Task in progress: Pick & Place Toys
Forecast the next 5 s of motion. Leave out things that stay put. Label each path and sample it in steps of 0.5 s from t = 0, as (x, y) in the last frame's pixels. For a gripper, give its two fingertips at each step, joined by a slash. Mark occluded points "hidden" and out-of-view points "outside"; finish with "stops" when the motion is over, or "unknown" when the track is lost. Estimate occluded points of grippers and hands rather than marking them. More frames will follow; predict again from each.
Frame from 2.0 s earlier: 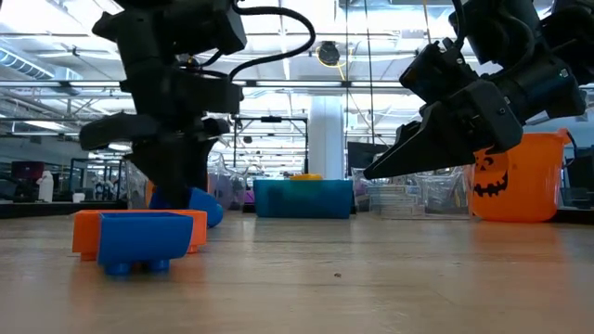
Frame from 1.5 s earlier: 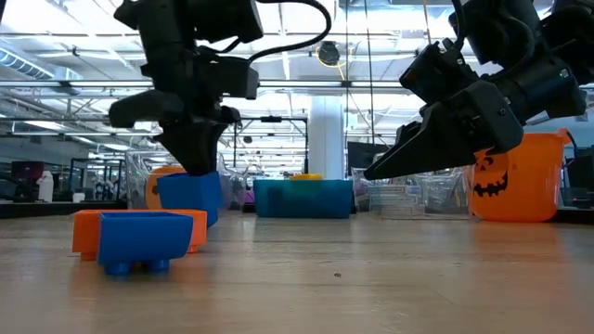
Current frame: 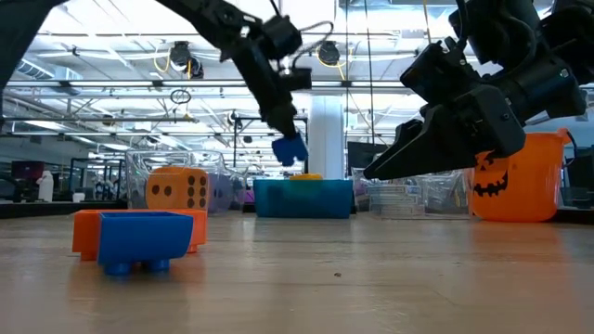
blue toy block: (290, 149) (285, 158) (282, 166) (285, 171) (278, 177) stops
long orange toy block: (139, 233) (139, 233) (139, 233) (139, 233) (139, 233) (139, 233) (139, 233) (139, 233) (139, 233) (142, 232) (155, 231)
robot's left gripper: (298, 137)/(298, 137) (293, 151)/(293, 152) (289, 154)/(290, 157) (289, 153)/(293, 159) (283, 156)/(286, 165) (261, 141)/(258, 139) (239, 104)/(229, 94) (193, 130)/(169, 113) (179, 186)/(145, 176) (148, 226)/(111, 225) (152, 224)/(120, 231)
robot's right gripper: (371, 176)/(362, 177) (376, 178)/(364, 179) (376, 178)/(364, 179) (376, 178)/(364, 179) (376, 178)/(364, 179) (376, 178)/(364, 180) (386, 177)/(369, 185) (384, 175)/(367, 183) (368, 170)/(356, 175) stops

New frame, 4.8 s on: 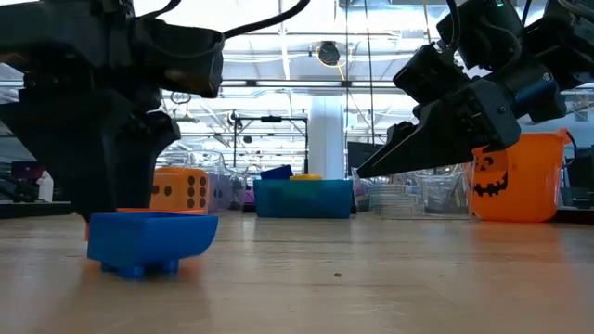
long orange toy block: (146, 232) (169, 229) (192, 227) (219, 217) (267, 167) (286, 137) (279, 151) (281, 155) (276, 169) stops
robot's left gripper: (141, 228)/(107, 232) (163, 220)/(144, 225) (170, 218)/(154, 223) (197, 215)/(185, 220) (251, 159)/(244, 163) (274, 132)/(273, 135) (269, 146)/(270, 147) (272, 152)/(272, 154) (266, 163)/(266, 165) stops
robot's right gripper: (368, 171)/(355, 175) (368, 171)/(355, 175) (368, 173)/(356, 177) (368, 172)/(356, 177) (368, 172)/(356, 176) (374, 180)/(362, 184) stops

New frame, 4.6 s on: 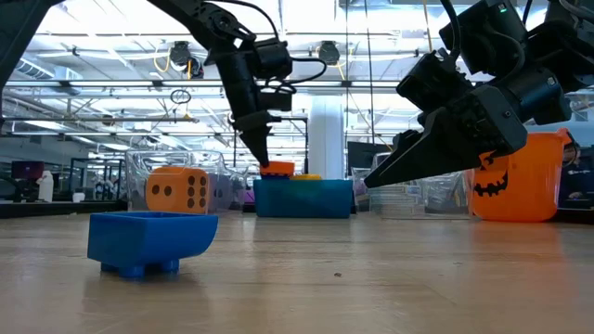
robot's left gripper: (266, 164)/(268, 166) (267, 164)/(269, 167) (265, 154)/(267, 156) (232, 75)/(233, 70) (214, 24)/(204, 3) (207, 44)/(192, 25) (217, 33)/(190, 10) (237, 39)/(214, 23) (239, 45)/(217, 25) (233, 56)/(211, 36) (234, 56)/(211, 36)
robot's right gripper: (375, 181)/(363, 185) (375, 181)/(363, 185) (375, 181)/(363, 185) (375, 181)/(364, 186) (395, 141)/(373, 155) (481, 20)/(456, 57) (535, 91)/(535, 133) outside outside outside outside

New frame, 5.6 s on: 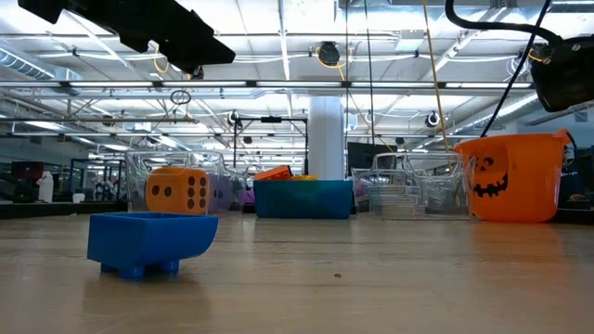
light green toy block: hidden hidden hidden (570, 180) (442, 129) (356, 128) (318, 148) (316, 158) (324, 178) (320, 186) (318, 183)
robot's left gripper: (234, 56)/(212, 36) (234, 56)/(212, 36) (234, 56)/(212, 35) (234, 55)/(212, 35) (235, 55)/(213, 36) (235, 56)/(214, 37) (236, 60)/(214, 44) (215, 75)/(185, 62) stops
robot's right gripper: outside outside outside outside (440, 105)/(440, 105) (358, 113)/(358, 113) (318, 134)/(318, 134) (315, 147)/(315, 147) (321, 166)/(321, 166) (318, 174)/(318, 174) (310, 168)/(316, 168)

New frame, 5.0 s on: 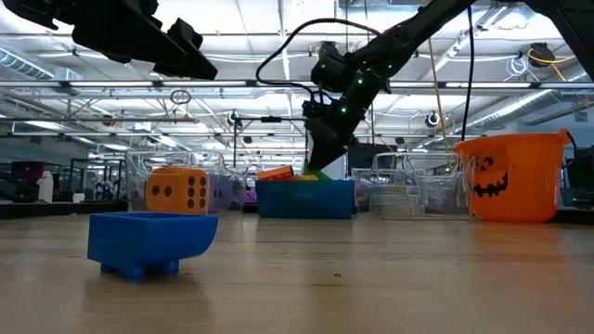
robot's right gripper: (310, 168)/(316, 168) (314, 164)/(322, 165) (309, 111)/(318, 117) (285, 58)/(294, 73) (362, 41)/(364, 59) (531, 18)/(516, 58) outside outside outside outside (590, 254)/(591, 252)

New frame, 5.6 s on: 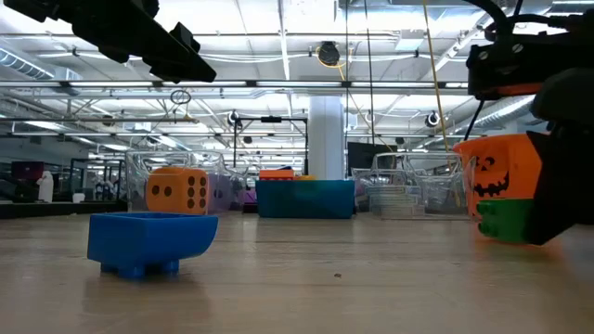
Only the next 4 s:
dark green toy block: (510, 221) (446, 181) (381, 140) (333, 136) (330, 158) (326, 169) (328, 171) (323, 175) (317, 179)
robot's left gripper: (215, 76)/(187, 58) (215, 76)/(187, 58) (215, 74)/(188, 56) (216, 74)/(188, 57) (217, 72)/(188, 55) (218, 69)/(190, 52) (218, 70)/(189, 53) (217, 70)/(189, 53) (217, 112)/(177, 92)
robot's right gripper: (527, 238)/(528, 237) (491, 211)/(491, 211) (399, 142)/(399, 142) (334, 142)/(334, 142) (325, 159)/(325, 159) (329, 175)/(329, 175) (329, 175)/(331, 175) (327, 170)/(332, 170) (300, 114)/(305, 119)

